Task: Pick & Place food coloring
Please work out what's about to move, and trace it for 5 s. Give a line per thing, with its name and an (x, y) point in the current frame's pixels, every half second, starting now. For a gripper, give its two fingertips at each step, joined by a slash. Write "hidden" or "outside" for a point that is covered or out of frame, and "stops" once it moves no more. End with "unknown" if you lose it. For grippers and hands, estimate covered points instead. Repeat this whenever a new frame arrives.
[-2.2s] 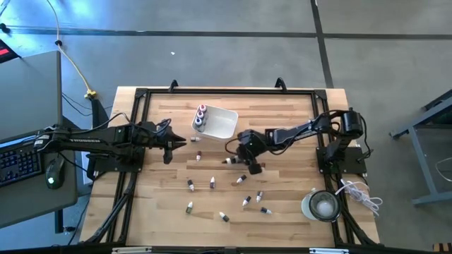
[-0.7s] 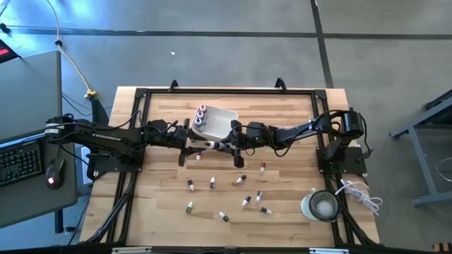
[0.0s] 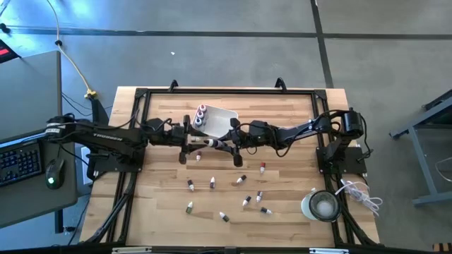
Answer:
large dark food coloring bottle: (214, 143) (214, 143) (214, 142) (213, 141) (213, 140) (212, 138) (206, 130) (207, 125) (208, 118) (211, 114) (211, 114)
robot's left gripper: (209, 137)/(208, 146) (214, 139)/(213, 144) (214, 140)/(214, 141) (214, 137)/(213, 141) (213, 136)/(213, 139) (214, 135)/(214, 136) (211, 125)/(211, 126) (211, 120)/(211, 121) (211, 111)/(211, 111) (214, 107)/(215, 108) (216, 105)/(216, 106)
robot's right gripper: (215, 148)/(215, 142) (215, 148)/(215, 142) (215, 147)/(215, 141) (214, 146)/(214, 139) (213, 145)/(213, 138) (213, 143)/(213, 133) (217, 128)/(220, 119) stops

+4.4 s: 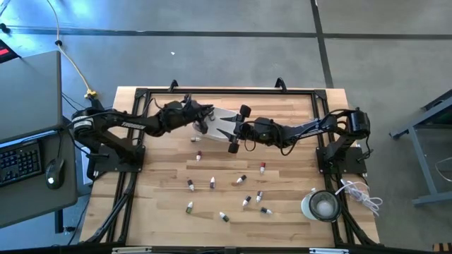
robot's left gripper: (214, 106)/(214, 107) (217, 107)/(217, 108) (215, 105)/(217, 107) (213, 95)/(214, 97) (185, 123)/(185, 126) (184, 131)/(184, 134) (187, 134)/(187, 136) (186, 132)/(188, 139) (186, 134)/(188, 140) (188, 136)/(190, 142) (192, 133)/(194, 140)
robot's right gripper: (218, 129)/(220, 120) (218, 129)/(220, 120) (218, 129)/(220, 120) (218, 133)/(220, 124) (216, 177)/(212, 169) (214, 192)/(209, 185) (215, 188)/(210, 181) (215, 183)/(214, 180) (204, 175)/(204, 171) (207, 127)/(208, 123) (217, 126)/(218, 122)

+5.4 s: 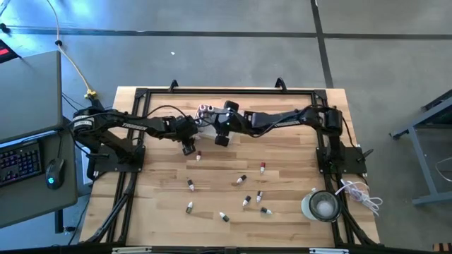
small gray-labeled food coloring bottle: (196, 139) (197, 140) (204, 129) (209, 124) (209, 128) (210, 132) stops
small dark food coloring bottle: (241, 179) (241, 179) (241, 179) (241, 179) (241, 179) (240, 179) (226, 165) hidden hidden hidden hidden
robot's left gripper: (192, 136)/(194, 142) (195, 144)/(195, 145) (202, 137)/(203, 139) (209, 126)/(210, 127) (210, 122)/(212, 127) (202, 121)/(204, 127) (178, 118)/(179, 125) (174, 128)/(175, 134) (190, 144)/(192, 148) (197, 151)/(200, 154) (196, 149)/(200, 152)
robot's right gripper: (214, 125)/(216, 119) (232, 175)/(231, 169) (241, 179)/(241, 172) (244, 183)/(242, 174) (243, 185)/(241, 176) (241, 183)/(239, 176) (225, 172)/(225, 168) (216, 121)/(218, 118) (221, 124)/(223, 119) stops

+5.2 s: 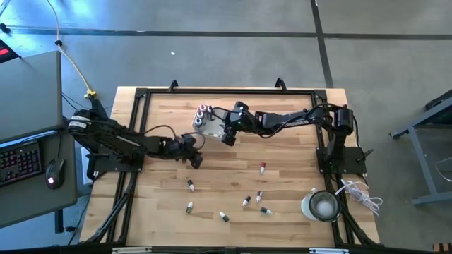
small purple food coloring bottle: (225, 128) (225, 128) (225, 128) (225, 128) hidden hidden hidden hidden (225, 119) stops
robot's left gripper: (198, 150)/(202, 153) (199, 153)/(201, 158) (196, 159)/(195, 165) (198, 160)/(195, 165) (199, 159)/(196, 164) (195, 163)/(190, 167) (198, 164)/(193, 167) (198, 165)/(194, 168) (204, 158)/(202, 161) (220, 123)/(221, 126) (222, 120)/(224, 127)
robot's right gripper: (221, 125)/(223, 119) (221, 125)/(223, 119) (220, 128)/(223, 121) (220, 129)/(222, 123) (221, 130)/(223, 123) (222, 130)/(224, 124) (221, 133)/(223, 126) (221, 133)/(223, 126) (224, 134)/(226, 127) (249, 143)/(251, 137) (261, 171)/(260, 165)

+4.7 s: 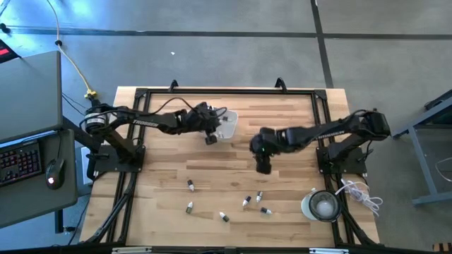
small red food coloring bottle: hidden hidden (263, 168) (263, 168) (263, 168) (266, 168) (269, 167) (248, 149) (228, 130) (218, 124) (217, 125)
robot's left gripper: (220, 121)/(221, 125) (226, 115)/(228, 123) (227, 114)/(228, 122) (226, 105)/(229, 113) (206, 81)/(210, 91) (204, 85)/(208, 95) (204, 86)/(207, 96) (184, 118)/(186, 126) (190, 126)/(193, 133) (189, 133)/(191, 140) (184, 165)/(181, 172)
robot's right gripper: (254, 158)/(254, 151) (262, 172)/(260, 165) (265, 170)/(263, 164) (264, 170)/(264, 167) (256, 170)/(255, 165) (274, 169)/(275, 162) (270, 171)/(270, 165) (252, 166)/(252, 163) (225, 131)/(226, 128) (217, 122)/(219, 117) (220, 122)/(222, 117)

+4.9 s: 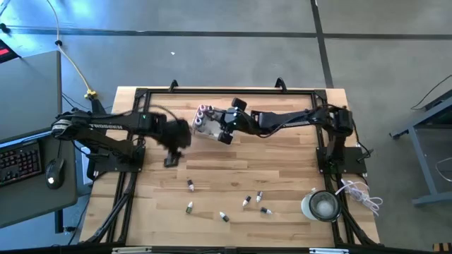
small black food coloring bottle: (191, 185) (191, 185) (191, 185) (195, 183) (197, 180) (205, 164) (216, 126) (217, 126) hidden hidden hidden
small navy food coloring bottle: (246, 201) (246, 201) (246, 201) (246, 201) (246, 201) (246, 201) (246, 201) (246, 201) (246, 201) (246, 201) (236, 175)
robot's left gripper: (185, 150)/(184, 157) (192, 185)/(187, 192) (193, 178)/(190, 185) (197, 180)/(194, 188) (197, 179)/(196, 184) (209, 159)/(210, 163) (216, 124)/(217, 127) (218, 120)/(220, 126) (225, 114)/(227, 122) (228, 110)/(230, 118) (228, 108)/(229, 117)
robot's right gripper: (219, 120)/(221, 116) (220, 129)/(221, 124) (220, 135)/(221, 130) (220, 135)/(221, 129) (220, 135)/(221, 129) (234, 132)/(236, 126) (245, 147)/(247, 141) (243, 179)/(244, 173) (250, 199)/(247, 190) (248, 203)/(246, 194) (248, 202)/(246, 196)

